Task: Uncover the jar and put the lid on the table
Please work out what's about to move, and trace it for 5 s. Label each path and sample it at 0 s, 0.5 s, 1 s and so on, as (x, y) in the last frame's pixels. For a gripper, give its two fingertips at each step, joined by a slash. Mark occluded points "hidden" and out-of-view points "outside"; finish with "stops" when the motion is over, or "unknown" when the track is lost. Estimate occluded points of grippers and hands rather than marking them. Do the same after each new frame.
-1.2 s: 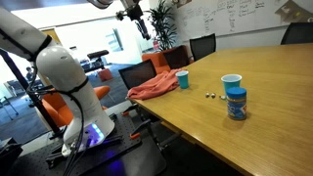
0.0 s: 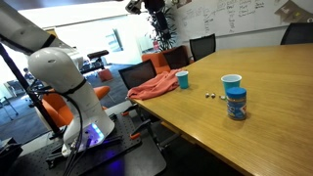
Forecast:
gripper: (170, 38)/(169, 36) (188, 48)/(185, 46) (195, 47)/(192, 44) (222, 59)/(218, 55) (234, 78)/(227, 72) (240, 83)/(232, 77) (241, 86)/(233, 80) (240, 91)/(232, 84) (240, 94)/(232, 87) (242, 95)/(234, 88) (241, 93)/(233, 86)

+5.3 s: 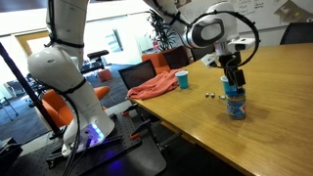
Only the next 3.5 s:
blue jar lid: (236, 91) (236, 90) (235, 89) (227, 79) (205, 80) (189, 90) (187, 98) (187, 98)
gripper: (241, 93)/(232, 86) (240, 95)/(233, 89) (240, 94)/(233, 88) (234, 81)/(226, 77) (210, 83)/(201, 81) (194, 92)/(185, 90) (193, 95)/(181, 93) (190, 88)/(178, 86)

